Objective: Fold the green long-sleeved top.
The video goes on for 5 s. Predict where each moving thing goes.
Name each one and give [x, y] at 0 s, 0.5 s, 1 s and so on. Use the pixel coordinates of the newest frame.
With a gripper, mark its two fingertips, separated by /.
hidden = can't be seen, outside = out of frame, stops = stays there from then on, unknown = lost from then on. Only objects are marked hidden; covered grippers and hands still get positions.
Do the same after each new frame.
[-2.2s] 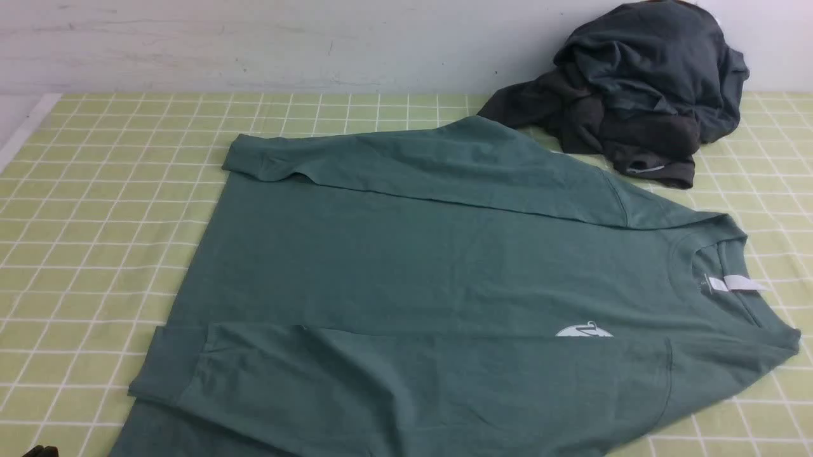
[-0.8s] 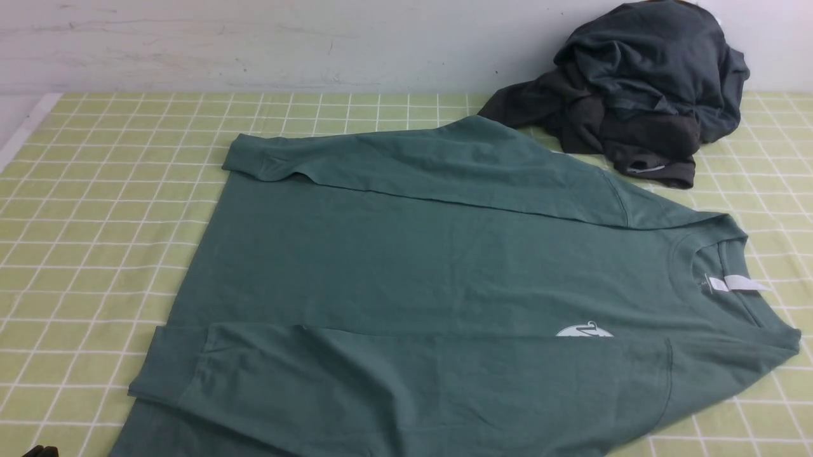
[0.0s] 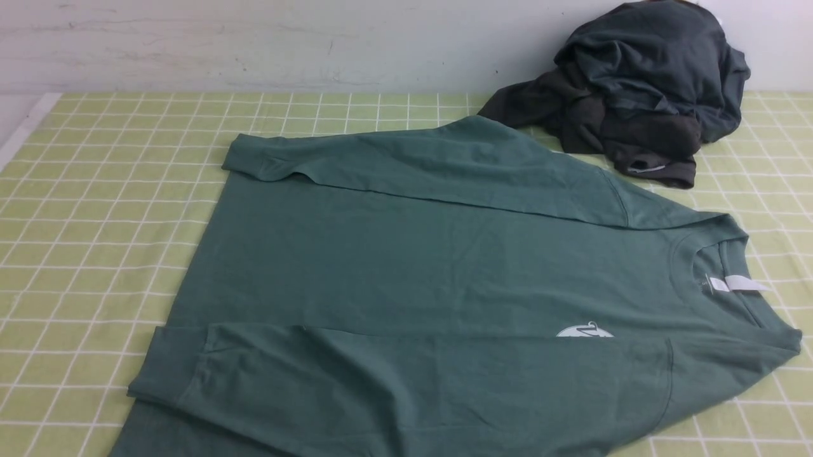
robot's left gripper: outside outside [133, 323]/[148, 323] [138, 321]/[175, 316] [169, 331]/[174, 330] [182, 246]/[185, 246] [220, 197]/[223, 197] [226, 228]/[231, 228] [216, 192]/[229, 193] [220, 137]/[252, 134] [246, 148]/[251, 147]
robot's right gripper: outside outside [794, 377]/[794, 377] [656, 431]/[656, 431] [644, 423]/[644, 423] [643, 409]/[643, 409] [644, 402]/[644, 402] [648, 371]/[648, 371] [629, 279]/[629, 279] [616, 304]/[616, 304] [611, 304]/[611, 304]

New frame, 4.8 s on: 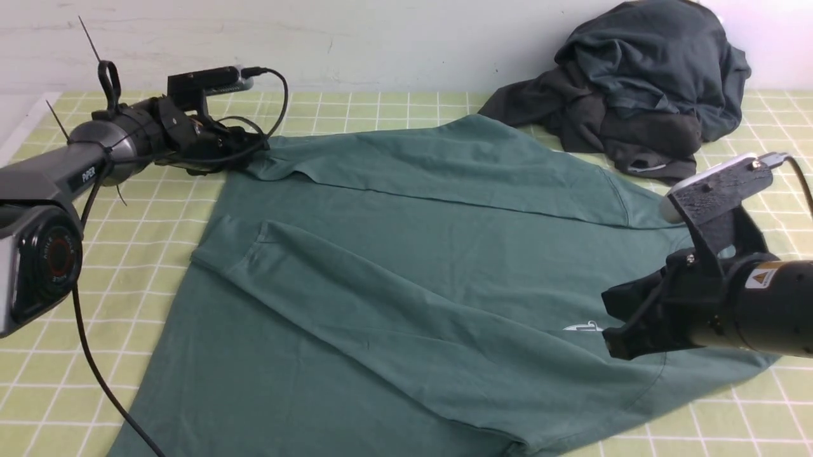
robot's left gripper: [232, 157]/[254, 154] [252, 126]/[254, 126] [186, 169]/[189, 169] [160, 298]/[182, 305] [189, 412]/[201, 438] [188, 442]/outside [157, 437]/outside [151, 443]/outside [141, 452]/outside [137, 427]/[137, 428] [147, 395]/[147, 395]
robot's right gripper: [613, 302]/[614, 301] [610, 312]/[611, 312] [634, 290]/[635, 290] [630, 326]/[631, 325] [622, 337]/[622, 337] [617, 337]/[618, 337] [615, 336]/[615, 336] [611, 335]/[611, 334] [609, 334]/[610, 333] [603, 333]/[603, 333] [599, 334]/[600, 334]

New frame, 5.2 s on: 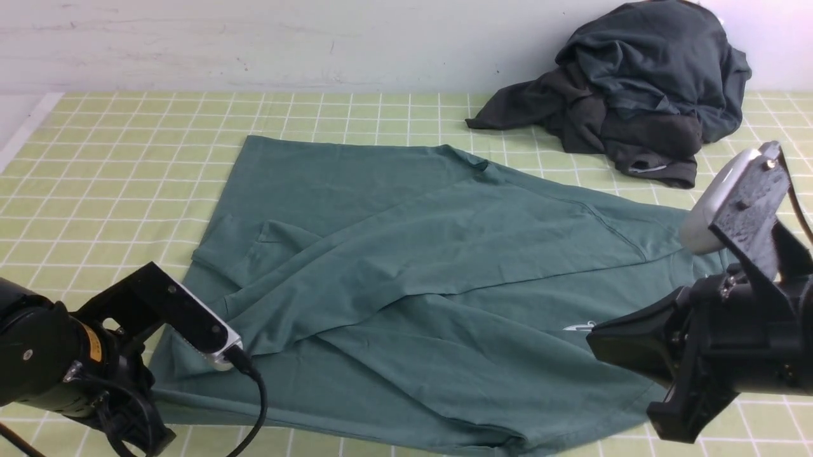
green long-sleeved top: [440, 305] [438, 307] [436, 309] [434, 311] [434, 311] [440, 305] [441, 303] [438, 294] [433, 283] [429, 272] [450, 243]
robot's left gripper: [138, 395]/[138, 396] [124, 391]/[143, 432] [154, 442]/outside [156, 449]/[156, 450] [160, 432]/outside [167, 395]/[167, 395] [159, 397]/[159, 398] [164, 399]/[164, 399] [149, 402]/[149, 403] [162, 298]/[163, 298] [265, 143]/[266, 144]
robot's right gripper: [598, 342]/[598, 342] [597, 349]/[597, 348] [597, 349]/[597, 348] [597, 348]/[597, 348] [597, 348]/[597, 347] [563, 320]/[563, 319] [650, 410]/[648, 372] [657, 428]/[649, 393] [677, 403]/[677, 402] [688, 282]/[688, 282] [644, 190]/[644, 190]

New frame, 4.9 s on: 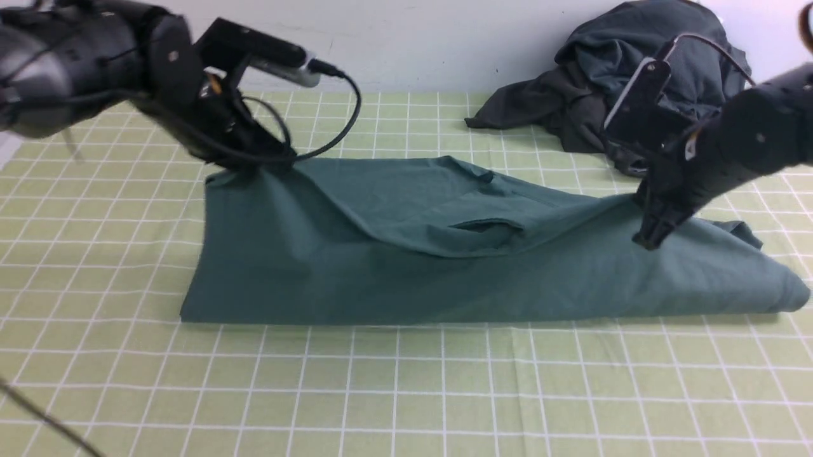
green long-sleeved top: [445, 250] [462, 227] [460, 222] [460, 222] [460, 222] [460, 222] [460, 222] [460, 222] [462, 222] [482, 222] [502, 222]
robot's left gripper: [250, 157]/[251, 157] [271, 132]/[272, 132] [233, 137]/[240, 139] [190, 179]/[224, 183] [210, 213]/[231, 217] [190, 174]/[204, 176] [327, 220]/[339, 220] [230, 234]/[243, 233] [166, 67]/[181, 67] outside outside
robot's right gripper: [648, 201]/[648, 201] [637, 186]/[637, 186] [617, 191]/[618, 190] [634, 177]/[649, 167] [670, 219]/[682, 215] [776, 244]/[778, 244] [695, 247]/[697, 248] [706, 264]/[707, 264] [764, 213]/[775, 213] [719, 262]/[759, 273] [785, 226]/[787, 226]

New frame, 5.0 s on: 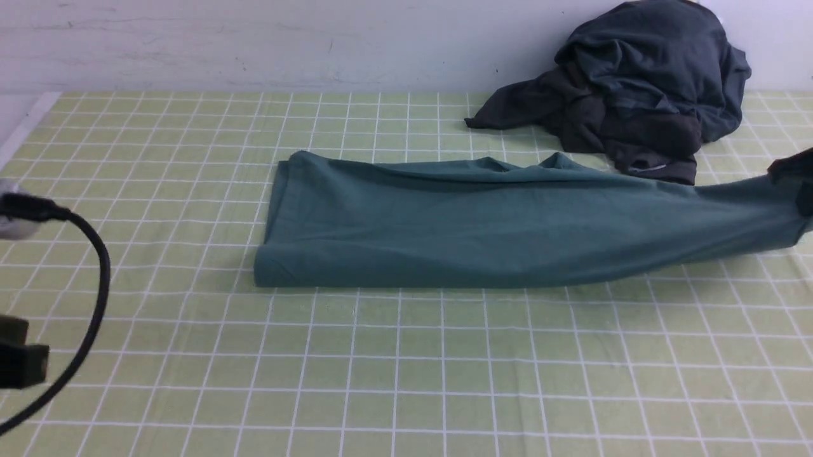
green long-sleeved top: [503, 222] [495, 211] [420, 226] stops
robot's left gripper: outside/[7, 331] [39, 339]/[61, 338] [43, 349]/[65, 348] [46, 356]/[67, 355] [54, 354]/[75, 352] [54, 354]/[75, 352] [58, 354]/[79, 352] [69, 354]/[87, 353] [268, 172]/[268, 172] [382, 208]/[382, 208] [300, 159]/[300, 159]
robot's right gripper: [806, 212]/[808, 212] [577, 35]/[578, 35] [307, 189]/[318, 183] [318, 121]/[338, 111] [312, 218]/[313, 217] [306, 172]/[325, 160] [346, 199]/[348, 197] [444, 62]/[447, 60] [471, 138]/[471, 138] [461, 243]/[461, 243] [481, 243]/[481, 243]

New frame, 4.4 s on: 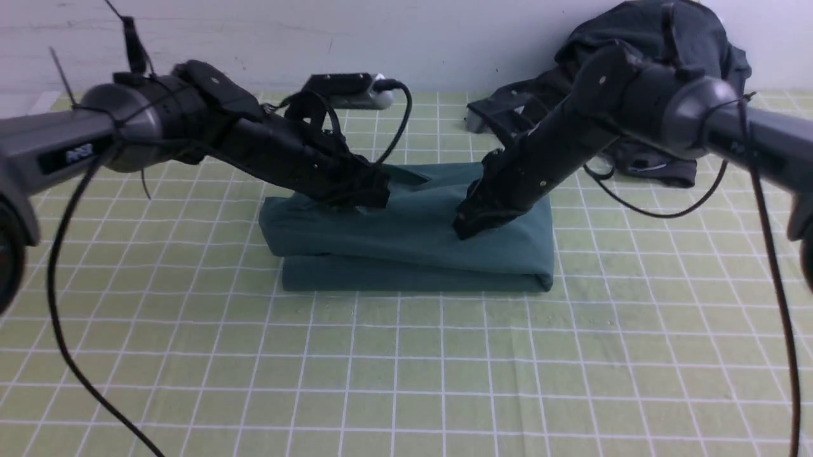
robot's left gripper: [386, 200]/[386, 200] [305, 180]/[305, 180] [367, 167]/[367, 167] [312, 164]/[312, 164] [307, 181]/[307, 181] [220, 181]/[220, 181] outside outside [22, 399]/[22, 399] stops
robot's right gripper: [459, 229]/[459, 229] [483, 250]/[483, 250] [457, 184]/[457, 184] [500, 179]/[501, 179] [492, 184]/[493, 184] [542, 167]/[543, 167] outside outside outside [805, 444]/[805, 444] outside

